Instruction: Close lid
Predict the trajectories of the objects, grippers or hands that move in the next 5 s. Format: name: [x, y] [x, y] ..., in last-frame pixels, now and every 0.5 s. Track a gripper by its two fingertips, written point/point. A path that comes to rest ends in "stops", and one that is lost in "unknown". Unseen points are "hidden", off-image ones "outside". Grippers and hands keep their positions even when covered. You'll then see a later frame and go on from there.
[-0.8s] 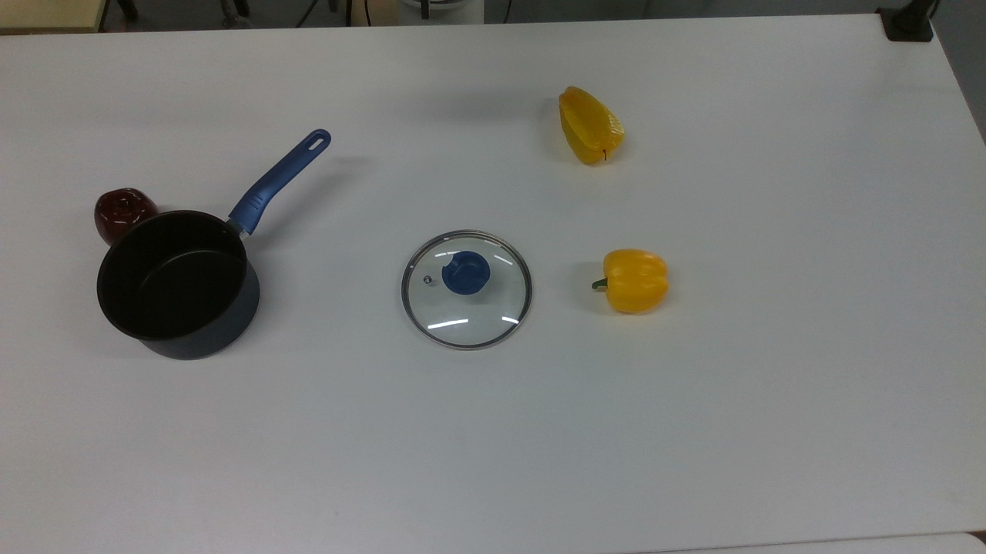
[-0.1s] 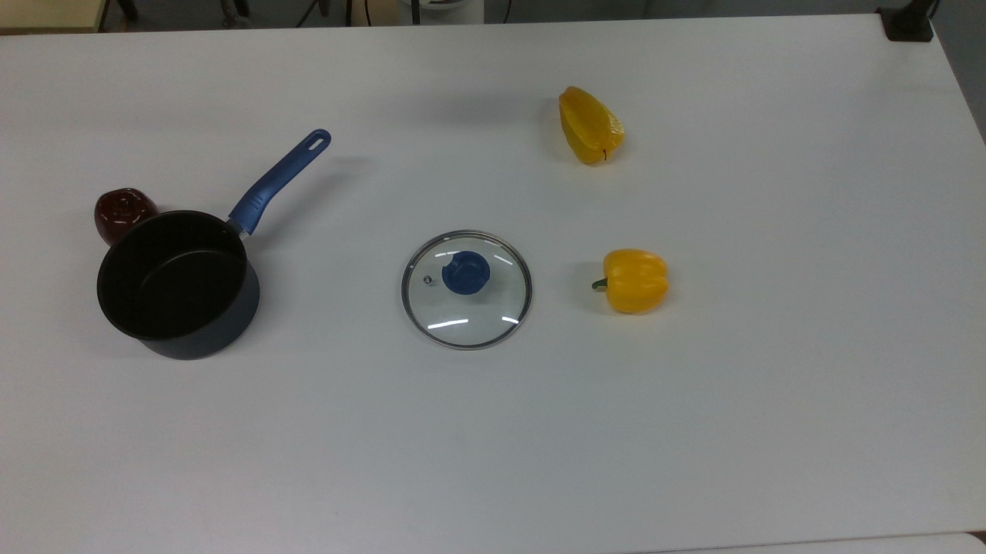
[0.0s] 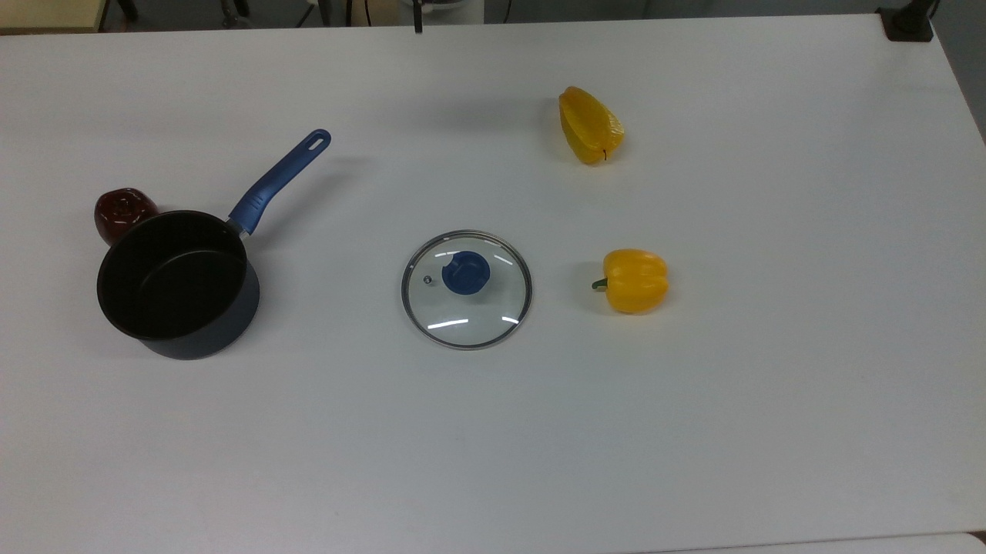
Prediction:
glass lid with blue knob: [467, 289] [467, 289] [467, 289] [467, 289] [468, 290] [434, 276] [353, 256] [235, 247] [178, 257] [174, 273] [179, 275]
black two-finger gripper: [327, 26]/[417, 32] [385, 140]/[470, 147] [419, 223]/[495, 232] [433, 262]/[505, 271] [439, 271]/[499, 279] [406, 254]/[461, 265] [323, 227]/[379, 244] [202, 212]/[253, 235] [146, 220]/[191, 243] [141, 234]/[184, 257] [145, 240]/[188, 264]

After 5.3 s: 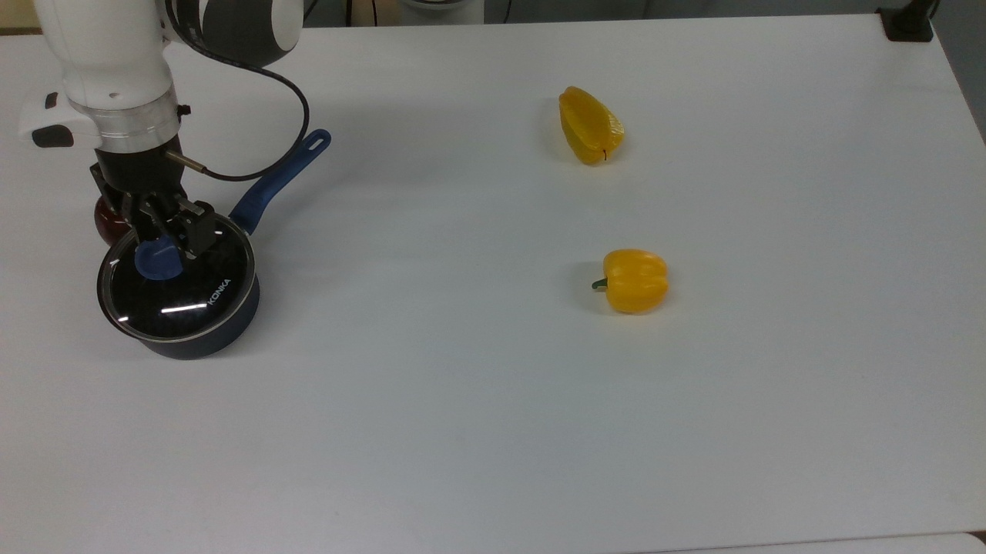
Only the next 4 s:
black two-finger gripper: [145, 242]/[188, 265] [137, 239]/[179, 262] [136, 239]/[177, 262] [136, 239]/[177, 262] [136, 237]/[177, 260] [134, 233]/[176, 256] [133, 226]/[190, 251] [220, 176]/[296, 203] [297, 79]/[386, 100]

